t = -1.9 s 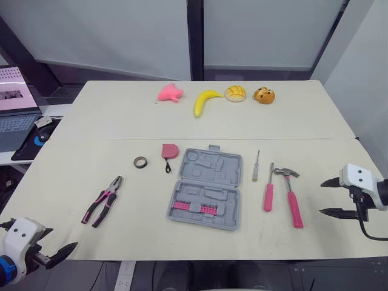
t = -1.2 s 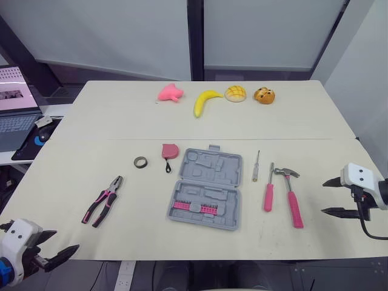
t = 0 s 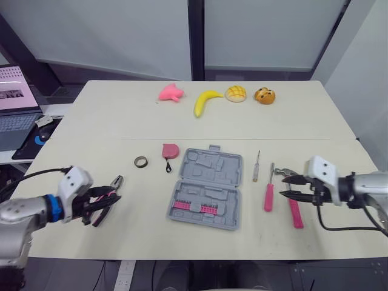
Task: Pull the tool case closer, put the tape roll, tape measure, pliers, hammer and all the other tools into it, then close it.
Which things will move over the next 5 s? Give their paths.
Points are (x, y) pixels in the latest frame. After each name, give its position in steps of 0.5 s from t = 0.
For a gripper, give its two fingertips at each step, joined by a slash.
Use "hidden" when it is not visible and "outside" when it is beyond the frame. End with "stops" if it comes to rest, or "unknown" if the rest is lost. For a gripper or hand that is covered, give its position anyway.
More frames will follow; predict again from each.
gray plastic tool case: (207, 189) (207, 189) (206, 189) (204, 190) (203, 199) (202, 210) (207, 220) (206, 225) (207, 227) stops
left gripper: (116, 189)/(121, 197) (159, 180)/(160, 182) (171, 177)/(171, 178) (177, 181)/(177, 183) (176, 191)/(176, 193) (174, 203)/(174, 205) (177, 212)/(177, 214) (176, 216)/(176, 218) (176, 219)/(176, 221) (176, 221)/(176, 223) (148, 202)/(149, 204)
right gripper: (281, 181)/(279, 192) (249, 187)/(249, 188) (240, 184)/(240, 186) (233, 185)/(233, 187) (232, 193)/(232, 195) (233, 204)/(233, 206) (237, 212)/(237, 213) (238, 217)/(238, 219) (238, 219)/(238, 221) (238, 221)/(238, 223) (257, 206)/(257, 207)

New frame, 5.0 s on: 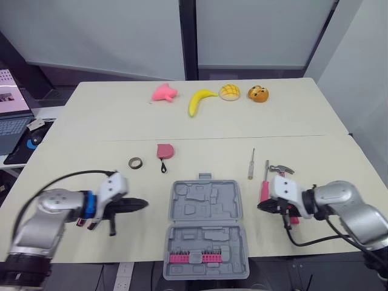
black tape roll: (139, 162) (139, 162) (139, 162) (139, 162) (139, 162) (138, 162) (137, 162) (143, 166) (162, 177) (178, 185) (180, 187)
left gripper: (148, 202)/(149, 204) (54, 213)/(72, 222) (47, 220)/(70, 229) (69, 192)/(93, 202) (109, 165)/(119, 177) (120, 164)/(127, 172) (132, 163)/(136, 167) (146, 166)/(149, 169) (165, 177)/(167, 181) (180, 186)/(182, 190) (181, 184)/(183, 192)
right gripper: (257, 206)/(257, 207) (316, 193)/(313, 205) (321, 189)/(313, 214) (251, 155)/(246, 183) (238, 163)/(234, 192) (237, 165)/(232, 195) (235, 168)/(229, 198) (235, 170)/(229, 200) (237, 173)/(231, 203) (240, 176)/(233, 205) (242, 178)/(236, 207)

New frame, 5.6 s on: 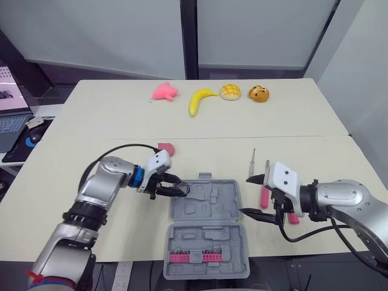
left gripper: (182, 182)/(185, 194) (183, 182)/(184, 186) (188, 183)/(188, 187) (182, 173)/(182, 178) (133, 176)/(133, 179) (60, 222)/(75, 225) (46, 228)/(71, 231) (105, 178)/(129, 180) (152, 159)/(171, 156) (160, 157)/(173, 156) (165, 157)/(167, 157)
right gripper: (246, 181)/(238, 209) (244, 178)/(238, 207) (241, 179)/(234, 209) (243, 179)/(235, 209) (279, 173)/(268, 198) (315, 194)/(304, 217) (322, 197)/(312, 220) (273, 167)/(266, 193) (249, 162)/(244, 189) (249, 163)/(244, 191) (249, 165)/(244, 193)

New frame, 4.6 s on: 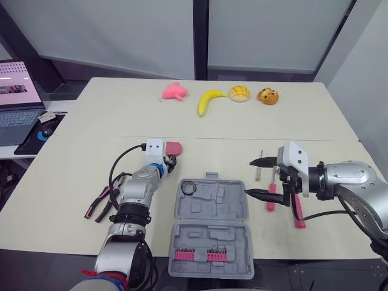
pink tape measure: (170, 152) (171, 153) (161, 177) (153, 209) (151, 217) (148, 226) (147, 229) (147, 229) (147, 229) (150, 225) (167, 208)
left gripper: (162, 157)/(174, 156) (164, 162)/(166, 162) (158, 189)/(160, 190) (145, 224)/(149, 227) (134, 235)/(142, 241) (123, 246)/(136, 256) (125, 243)/(137, 258) (135, 229)/(141, 252) (145, 216)/(146, 246) (149, 213)/(151, 238) (166, 196)/(167, 221)
right gripper: (249, 164)/(244, 191) (248, 166)/(244, 194) (247, 176)/(244, 206) (242, 190)/(244, 224) (239, 193)/(242, 228) (236, 195)/(240, 232) (234, 196)/(238, 233) (233, 196)/(236, 232) (232, 195)/(234, 232) (233, 194)/(236, 230) (214, 194)/(217, 215)

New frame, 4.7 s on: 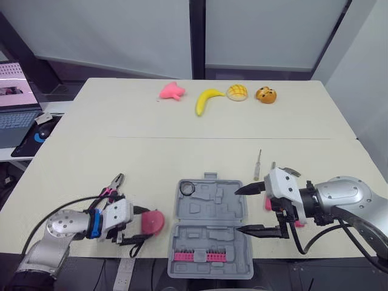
pink tape measure: (152, 222) (176, 199) (188, 192) (191, 191) (195, 193) (244, 202) (271, 220) (265, 230) (266, 232) (270, 236) (270, 236)
left gripper: (151, 211)/(153, 235) (176, 187)/(177, 212) (188, 179)/(189, 205) (191, 179)/(192, 205) (186, 177)/(188, 207) (183, 189)/(183, 224) (189, 203)/(187, 242) (195, 210)/(192, 250) (200, 213)/(198, 257) (198, 219)/(194, 264) (198, 219)/(194, 264)
right gripper: (234, 193)/(236, 229) (201, 194)/(204, 206) (187, 190)/(191, 193) (188, 186)/(192, 189) (194, 187)/(197, 190) (242, 196)/(245, 199) (268, 214)/(270, 217) (262, 224)/(265, 227) (262, 226)/(265, 230) (296, 215)/(285, 231) (275, 216)/(277, 245)

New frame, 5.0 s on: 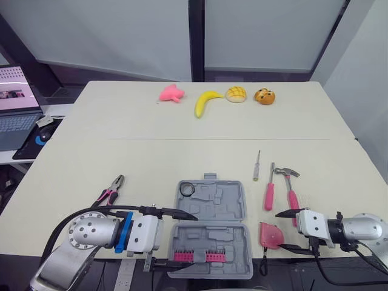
pink tape measure: (270, 236) (271, 237) (271, 239) (264, 214) (244, 190) (233, 187) (231, 191) stops
left gripper: (198, 219)/(194, 264) (197, 220)/(193, 264) (196, 220)/(193, 264) (184, 204)/(186, 242) (179, 187)/(186, 220) (182, 186)/(189, 217) (181, 192)/(188, 223) (182, 197)/(186, 229) (182, 196)/(187, 229) (182, 193)/(186, 226) (182, 191)/(186, 224)
right gripper: (275, 216)/(277, 245) (272, 221)/(273, 249) (269, 227)/(269, 252) (261, 201)/(263, 227) (244, 181)/(245, 202) (234, 180)/(235, 197) (232, 183)/(232, 200) (231, 182)/(231, 199) (229, 181)/(229, 195) (227, 183)/(228, 194) (229, 185)/(229, 195)

